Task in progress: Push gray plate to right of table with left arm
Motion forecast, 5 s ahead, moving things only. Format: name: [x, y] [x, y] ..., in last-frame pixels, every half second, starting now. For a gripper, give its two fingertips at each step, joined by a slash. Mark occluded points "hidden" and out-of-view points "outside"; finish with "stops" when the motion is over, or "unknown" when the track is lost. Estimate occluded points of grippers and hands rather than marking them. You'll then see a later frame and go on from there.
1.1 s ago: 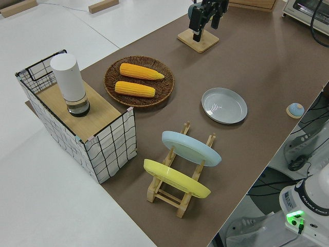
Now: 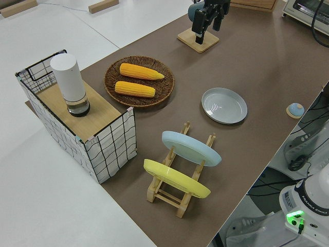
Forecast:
gray plate: [224, 105] [224, 105] [224, 105] [224, 105] [224, 105] [224, 105] [224, 106] [224, 106] [225, 104] [232, 95] [242, 83]
black robot gripper: [199, 43]/[216, 30] [206, 62]/[222, 48] [211, 82]/[226, 67] [215, 102]/[228, 87] [214, 112]/[227, 96] [209, 120]/[222, 103] [205, 123]/[217, 108] [207, 119]/[213, 111] [211, 115]/[213, 112] [221, 107]/[222, 104] [232, 96]/[234, 93]

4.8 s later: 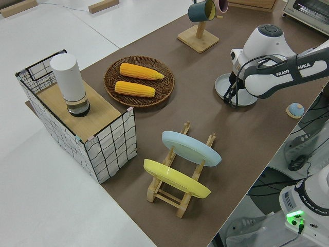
gray plate: [236, 90] [249, 74] [259, 63] [265, 58] [272, 54] [278, 49] [279, 48] stops
black robot gripper: [226, 102]/[228, 100] [242, 86]/[243, 83] [253, 75]/[254, 73] [260, 70]/[261, 67] [267, 65]/[268, 63] [274, 60]/[275, 58] [270, 59]/[276, 52] [267, 59]/[277, 47] [251, 57]/[264, 45] [235, 55]/[250, 44] [226, 55]/[243, 43]

